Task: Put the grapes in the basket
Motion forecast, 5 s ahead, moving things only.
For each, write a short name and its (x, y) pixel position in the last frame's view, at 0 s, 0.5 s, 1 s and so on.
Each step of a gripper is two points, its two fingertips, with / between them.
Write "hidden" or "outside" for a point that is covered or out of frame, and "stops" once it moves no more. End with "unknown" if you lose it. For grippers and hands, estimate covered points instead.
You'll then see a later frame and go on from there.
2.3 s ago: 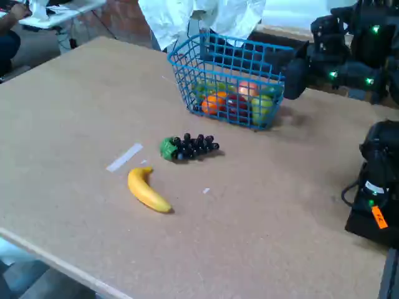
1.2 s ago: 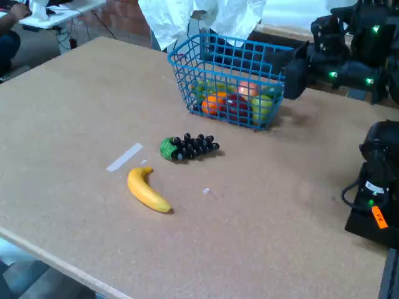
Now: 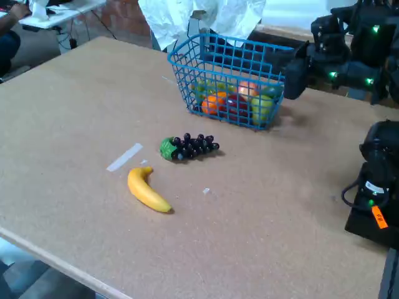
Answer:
gripper: (265, 56)/(265, 56) (265, 56)/(265, 56) (265, 56)/(265, 56) (265, 54)/(265, 54) (254, 33)/(254, 33) (205, 45)/(217, 34) (187, 87)/(205, 72) (199, 123)/(211, 106) (201, 128)/(209, 110) (198, 153)/(206, 135) (176, 143)/(183, 125)

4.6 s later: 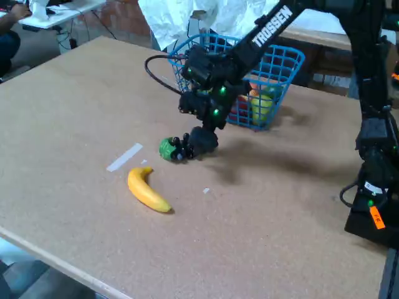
dark purple grape bunch: (188, 148) (189, 148) (189, 148) (189, 148) (189, 148) (187, 146) (169, 123) (168, 64) (194, 14) (219, 13) (223, 33)
gripper: (195, 153)/(202, 135) (173, 145)/(181, 127) (174, 144)/(182, 128) (174, 142)/(181, 127) (176, 152)/(183, 138) (175, 147)/(178, 141) (166, 125)/(169, 120) (157, 51)/(162, 46) outside outside (225, 30)/(230, 28)

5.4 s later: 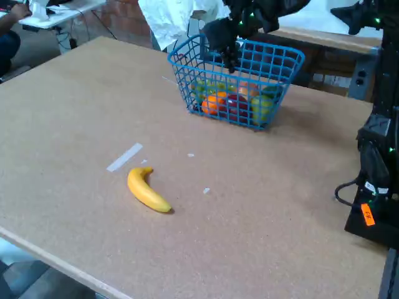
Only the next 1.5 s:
dark purple grape bunch: (225, 49) (215, 82) stops
gripper: (224, 35)/(233, 31) (220, 38)/(245, 28) stops

